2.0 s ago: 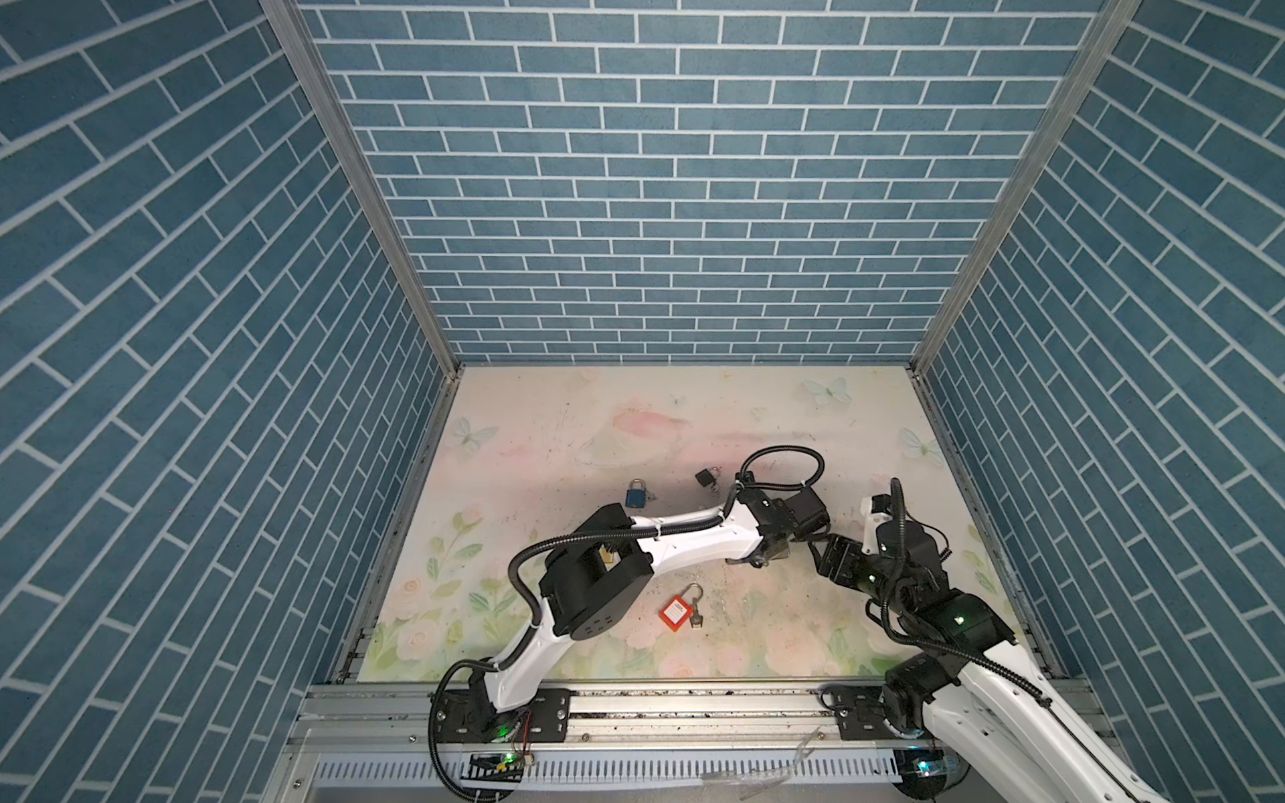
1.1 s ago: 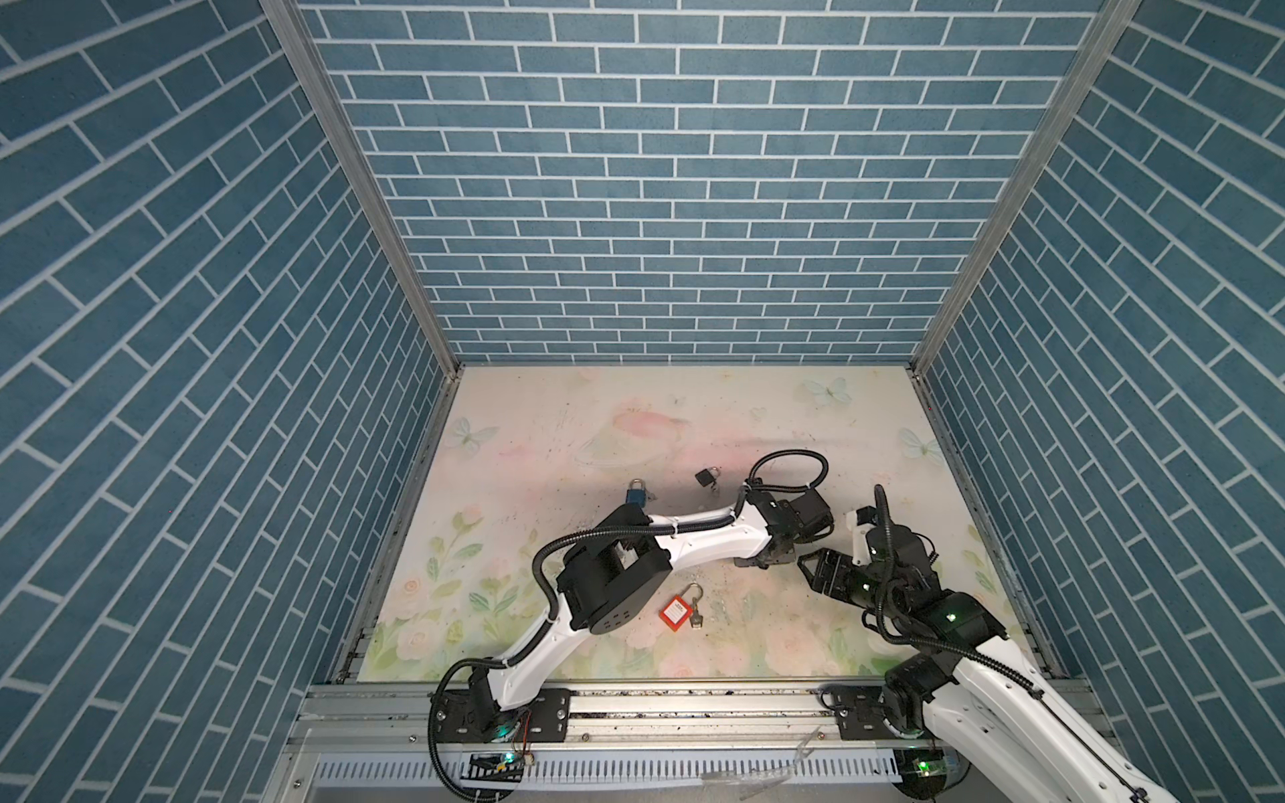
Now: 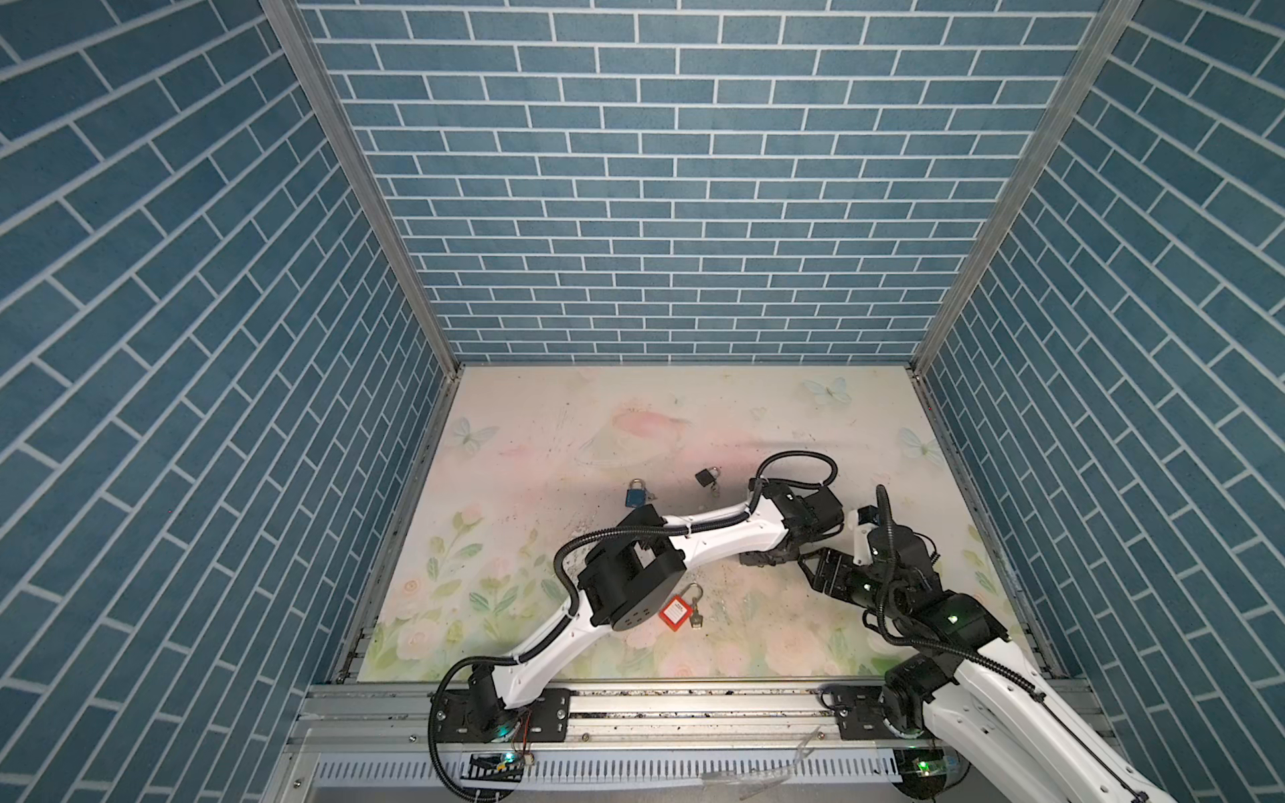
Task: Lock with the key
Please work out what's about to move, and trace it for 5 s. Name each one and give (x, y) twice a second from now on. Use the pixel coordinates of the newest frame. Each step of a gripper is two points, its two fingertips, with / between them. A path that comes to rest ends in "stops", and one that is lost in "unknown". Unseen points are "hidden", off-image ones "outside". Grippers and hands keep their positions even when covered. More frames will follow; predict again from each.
robot's left gripper: (751, 552)/(762, 551) (742, 542)/(752, 542) (725, 488)/(734, 494) (749, 521)/(753, 533) (752, 533)/(756, 545) stops
robot's right gripper: (800, 561)/(829, 571) (806, 540)/(836, 550) (817, 494)/(846, 502) (778, 523)/(795, 524) (766, 542)/(776, 547) (764, 535)/(771, 540) (761, 534)/(767, 538) stops

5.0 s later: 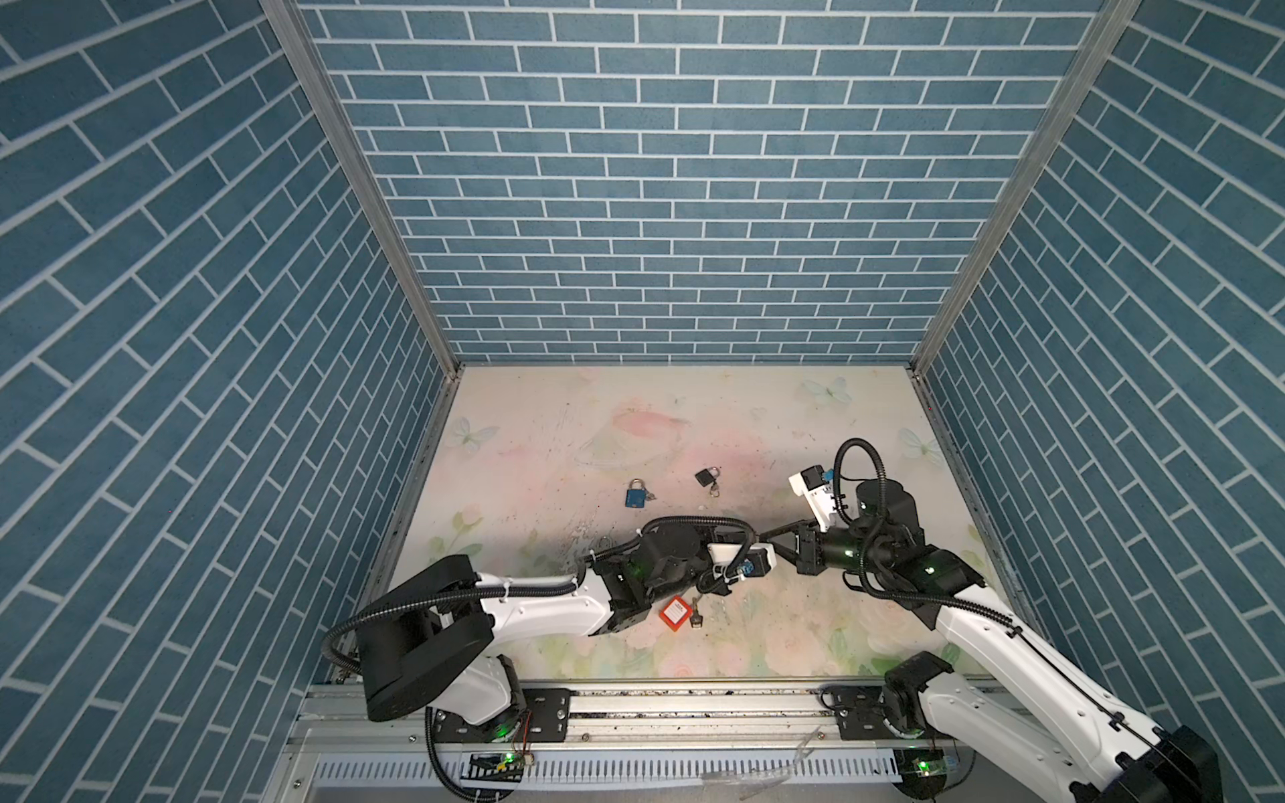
small silver key: (761, 534) hidden hidden hidden hidden hidden hidden hidden (710, 513) (709, 520) hidden
robot's left gripper: (756, 535)/(758, 547) (752, 538)/(755, 550) (751, 538)/(753, 550) (748, 538)/(751, 550) (746, 537)/(749, 548) (748, 529)/(752, 541) (730, 538)/(736, 549) (707, 480)/(717, 481) (696, 507)/(702, 501) stops
robot's right gripper: (760, 540)/(760, 540) (755, 542)/(756, 542) (751, 543)/(752, 543) (748, 543)/(748, 543) (743, 542)/(743, 542) (747, 533)/(748, 532) (766, 510)/(780, 502) (767, 537)/(777, 531) (727, 538)/(734, 533) (709, 530)/(715, 525) (703, 525)/(706, 523)

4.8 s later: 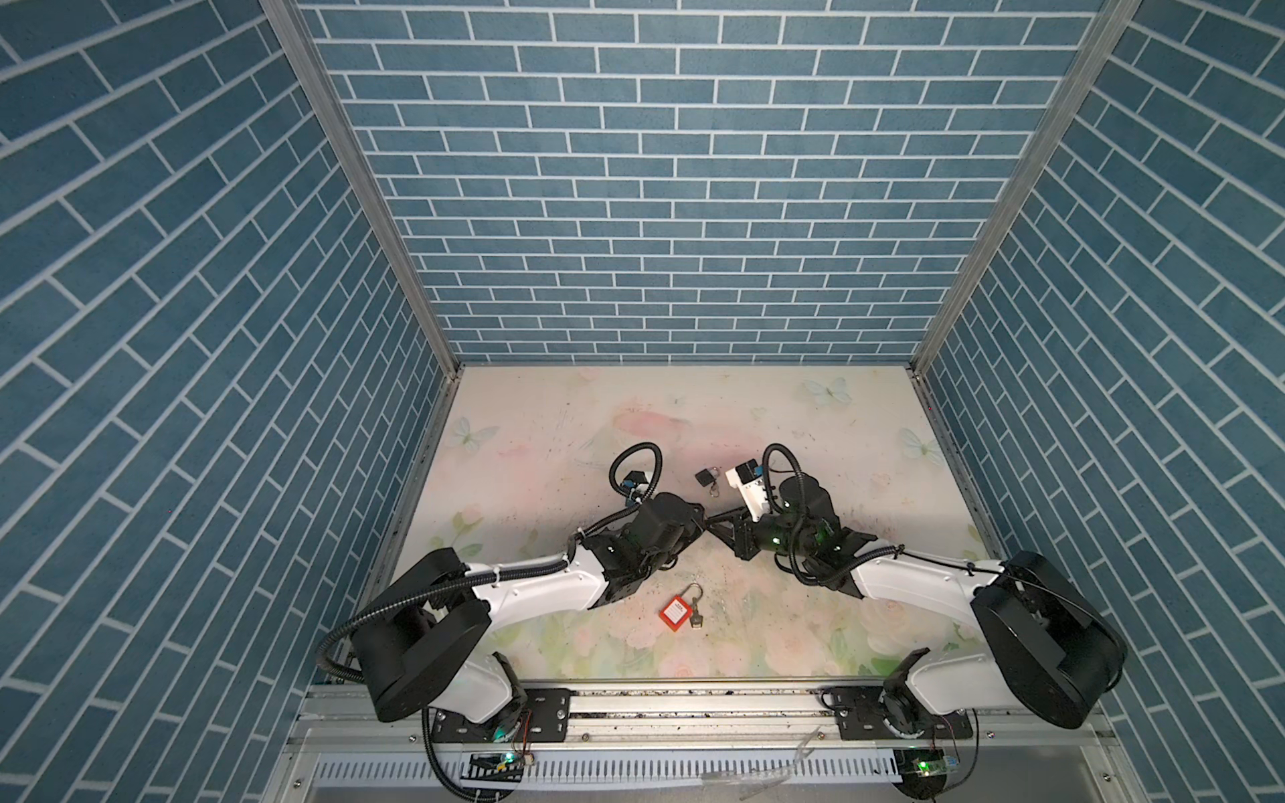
robot's left gripper: (694, 514)/(701, 507) (691, 511)/(698, 505) (661, 481)/(667, 474) (707, 490)/(717, 487) (732, 537)/(743, 538) (732, 543)/(742, 545) (738, 549)/(747, 553) (747, 570)/(757, 573) (740, 574)/(752, 577) (729, 565)/(750, 570) (679, 476)/(713, 482)
robot's right gripper: (705, 525)/(708, 522) (701, 524)/(702, 524) (709, 543)/(709, 543) (754, 533)/(754, 533) (789, 538)/(790, 538) (788, 540)/(789, 540) (787, 541)/(788, 541) (787, 541)/(788, 542) (788, 541)/(788, 541) (786, 543)/(787, 543) (774, 578)/(774, 578)

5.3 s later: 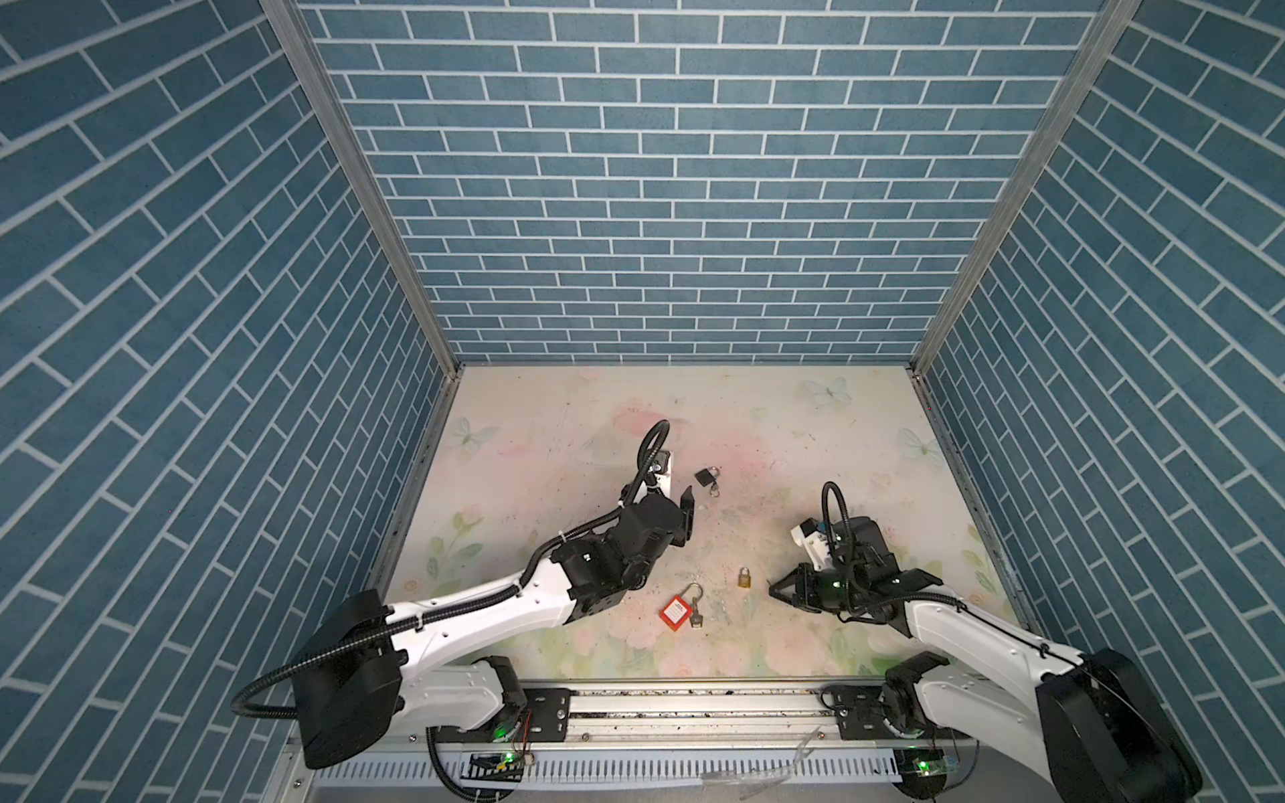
robot's left gripper: (653, 481)/(690, 489) (642, 473)/(687, 484) (637, 473)/(684, 484) (636, 473)/(684, 484) (632, 470)/(680, 480) (515, 443)/(566, 430) (455, 508)/(499, 487) (479, 479)/(523, 468) (508, 470)/(551, 470) stops
robot's right gripper: (770, 592)/(771, 592) (764, 592)/(765, 592) (756, 586)/(757, 586) (751, 580)/(756, 581) (751, 574)/(766, 576) (793, 472)/(823, 471) (901, 476)/(943, 490) (882, 480)/(921, 490) (856, 463)/(901, 465) stops

